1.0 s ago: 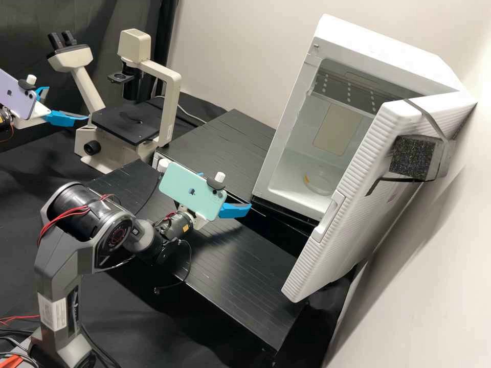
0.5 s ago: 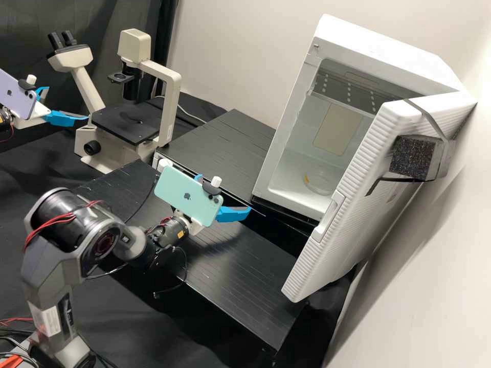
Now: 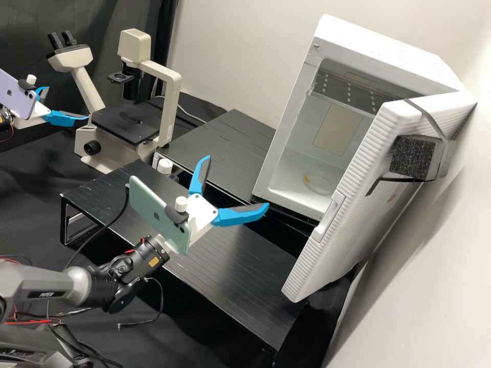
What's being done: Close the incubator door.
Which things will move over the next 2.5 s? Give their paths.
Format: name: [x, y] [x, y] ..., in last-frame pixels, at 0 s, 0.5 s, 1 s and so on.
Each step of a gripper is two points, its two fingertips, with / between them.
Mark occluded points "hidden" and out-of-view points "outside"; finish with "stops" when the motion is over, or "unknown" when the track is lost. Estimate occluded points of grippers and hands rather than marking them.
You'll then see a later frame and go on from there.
white incubator door: [377, 192] [377, 192] [377, 192] [377, 192] [365, 172] [357, 159]
right gripper: [210, 156]/[269, 204] [265, 208]/[307, 274] [275, 209]/[315, 277] [285, 211]/[322, 281] [248, 176]/[293, 235] [226, 156]/[276, 207]

